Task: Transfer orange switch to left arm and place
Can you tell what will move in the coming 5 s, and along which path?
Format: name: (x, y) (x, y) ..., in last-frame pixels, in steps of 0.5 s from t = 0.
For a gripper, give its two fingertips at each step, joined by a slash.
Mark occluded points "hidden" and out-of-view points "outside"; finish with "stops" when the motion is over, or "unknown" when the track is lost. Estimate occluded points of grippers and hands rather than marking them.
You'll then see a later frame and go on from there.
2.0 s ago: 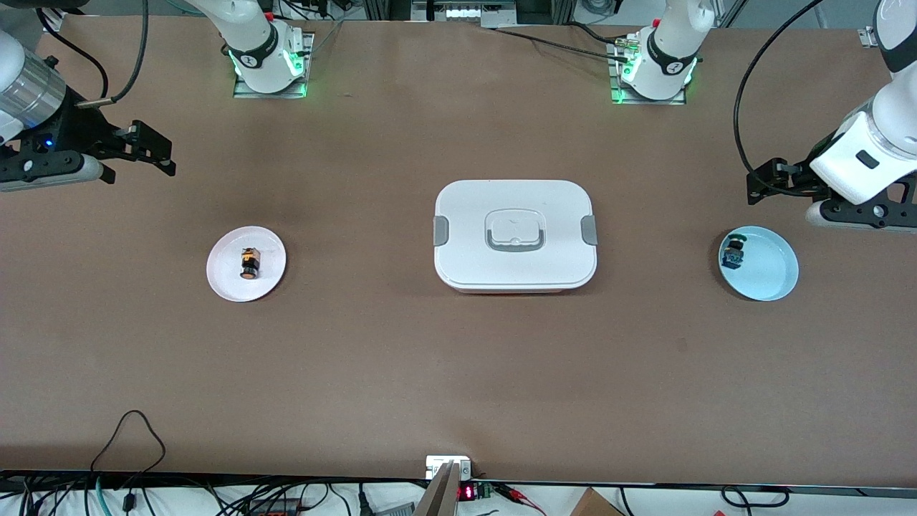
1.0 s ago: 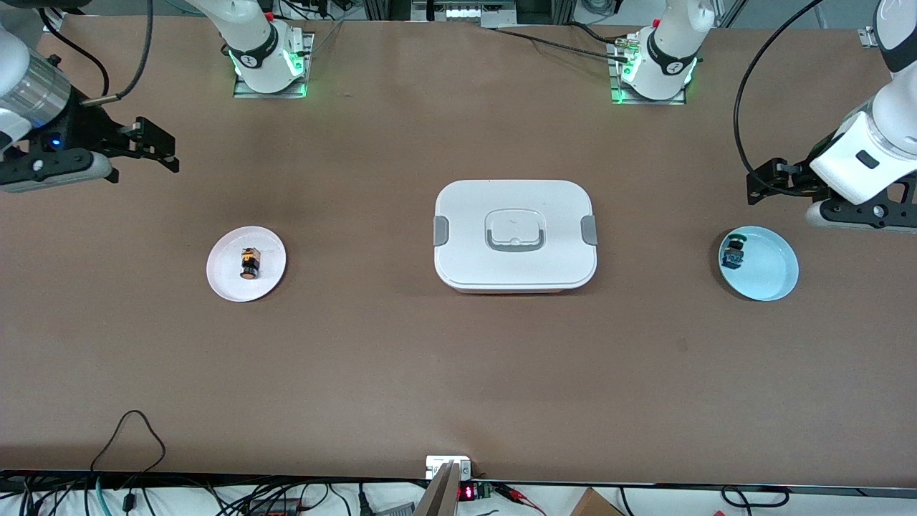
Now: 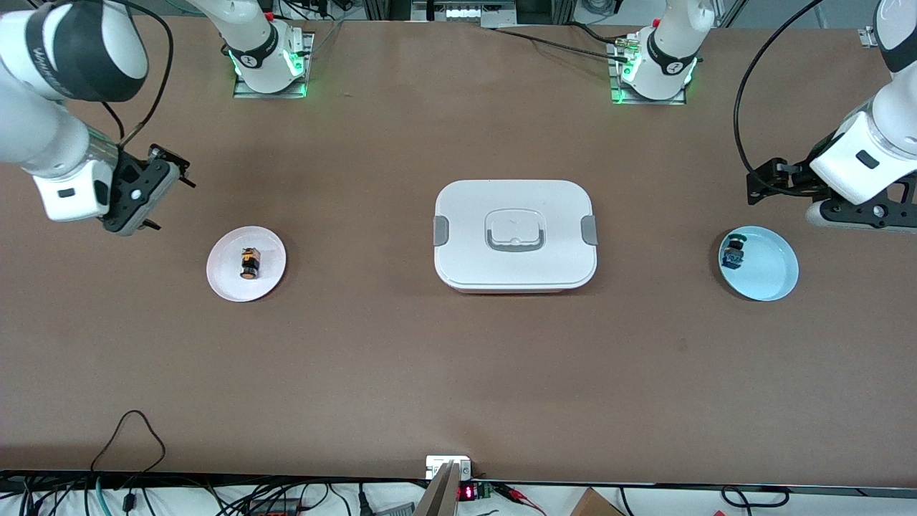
orange and black switch: (249, 262) (249, 262) (249, 262) (249, 262) (249, 262) (249, 262) (249, 262) (236, 261) (216, 249) (192, 222) (209, 206)
robot's right gripper: (158, 224)/(190, 186) (195, 225)/(217, 189) (215, 257)/(231, 221) (236, 275)/(248, 241) (242, 277)/(252, 243) (243, 279)/(253, 247) (245, 280)/(253, 252) (237, 284)/(246, 259) (207, 267)/(214, 237) (159, 236)/(166, 201) (213, 223)/(217, 187)

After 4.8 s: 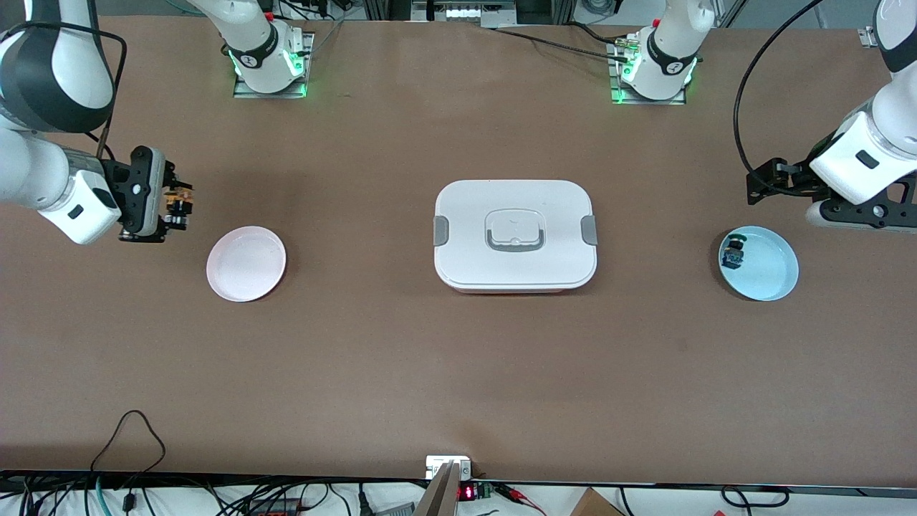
orange and black switch: (178, 206) (251, 204) (324, 202) (400, 197) (475, 182) (490, 189) (505, 196) (507, 198) (507, 199) (512, 199) (524, 199)
robot's left gripper: (752, 199)/(811, 203) (749, 198)/(807, 203) (745, 198)/(803, 203) (715, 185)/(765, 194) (659, 170)/(689, 183) (624, 186)/(630, 191) (536, 211)/(542, 211) (503, 194)/(508, 194) (500, 195)/(503, 196) (503, 193)/(505, 195) (515, 195)/(518, 199)
robot's right gripper: (182, 226)/(188, 190) (256, 226)/(258, 189) (333, 230)/(332, 189) (410, 223)/(412, 179) (490, 205)/(496, 160) (506, 220)/(511, 176) (512, 220)/(519, 177) (512, 222)/(519, 179) (511, 223)/(519, 180) (503, 235)/(514, 178) (480, 243)/(488, 186)

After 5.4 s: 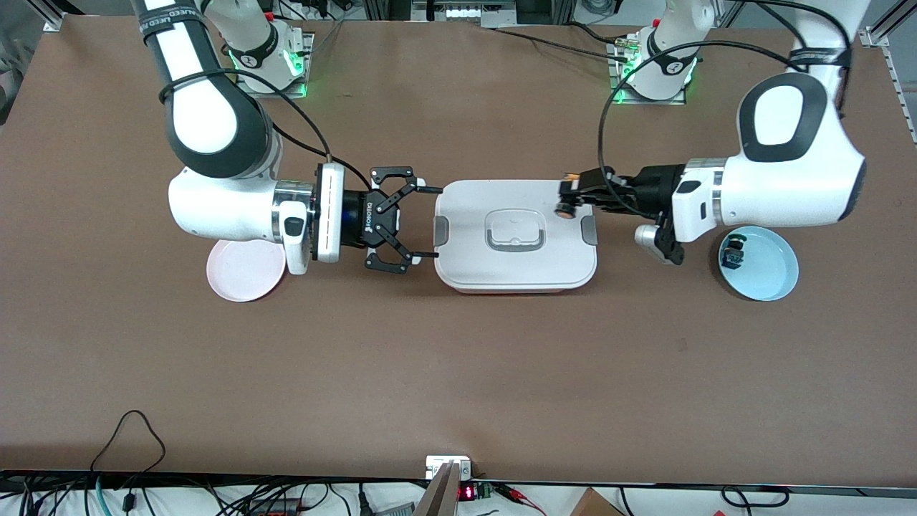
orange and black switch: (569, 198) (651, 213) hidden hidden (777, 254) (768, 260) stops
robot's left gripper: (559, 189)/(568, 196) (653, 205)/(664, 217) (733, 217)/(742, 233) (786, 242)/(790, 258) (781, 246)/(784, 260) (770, 253)/(773, 267) (772, 255)/(775, 269) (772, 254)/(776, 271) (779, 247)/(788, 283) (790, 239)/(801, 278) (779, 212)/(803, 251)
robot's right gripper: (439, 253)/(443, 195) (383, 228)/(385, 169) (312, 205)/(306, 148) (273, 187)/(263, 133) (210, 175)/(212, 124) (154, 131)/(190, 96) (122, 104)/(176, 91) (99, 138)/(156, 128) (92, 175)/(149, 167) (87, 185)/(145, 178) (85, 188)/(143, 181)

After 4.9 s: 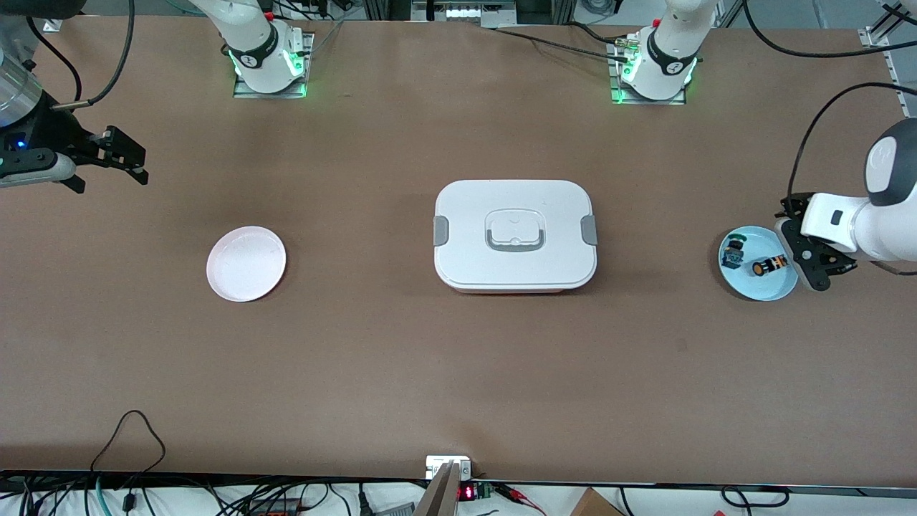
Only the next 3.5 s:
robot's left gripper: (782, 215)/(803, 255) (754, 197)/(797, 228) (765, 198)/(821, 209) (754, 208)/(810, 205) (757, 176)/(814, 172) (751, 179)/(808, 176) (747, 186)/(805, 185) (752, 190)/(809, 187)

